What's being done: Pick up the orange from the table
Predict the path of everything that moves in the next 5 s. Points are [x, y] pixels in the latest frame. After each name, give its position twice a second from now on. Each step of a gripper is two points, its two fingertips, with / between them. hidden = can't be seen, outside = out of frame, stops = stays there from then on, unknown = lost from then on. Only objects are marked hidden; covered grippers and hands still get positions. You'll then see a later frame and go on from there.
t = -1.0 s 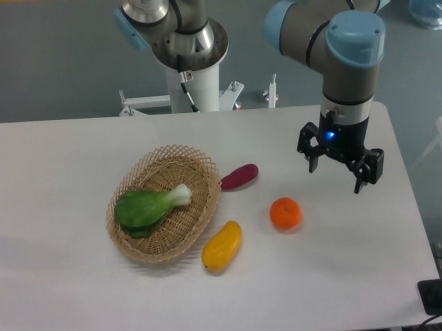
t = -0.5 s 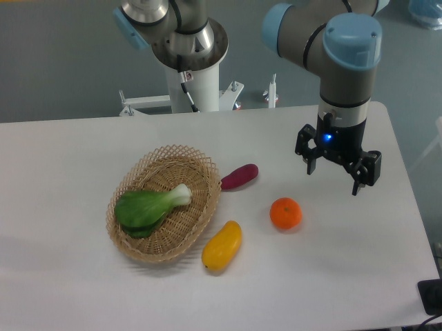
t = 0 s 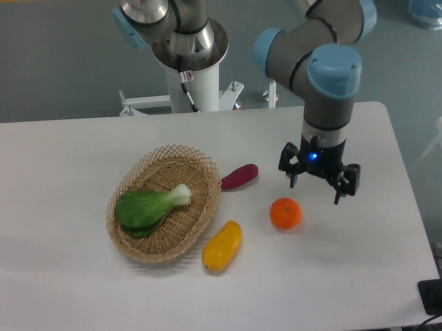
orange: [286, 213] [286, 213] [286, 213] [286, 213] [286, 213] [286, 213] [286, 213] [287, 213] [291, 214] [300, 216] [296, 216]
gripper: [337, 197]/[297, 183] [321, 215]/[283, 204] [311, 216]/[274, 207] [305, 215]/[269, 205] [306, 218]/[271, 208] [304, 219]/[269, 209] [302, 221]/[268, 212] [297, 221]/[272, 213] [302, 219]/[277, 212] [315, 225]/[286, 217] [306, 225]/[273, 215]

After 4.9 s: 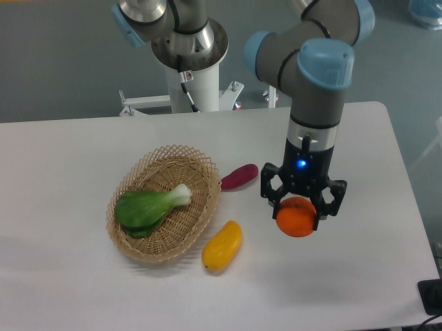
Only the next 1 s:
orange: [296, 217] [293, 212] [291, 210]
gripper: [311, 226]/[279, 217] [306, 220]/[272, 210] [307, 219]/[273, 210]

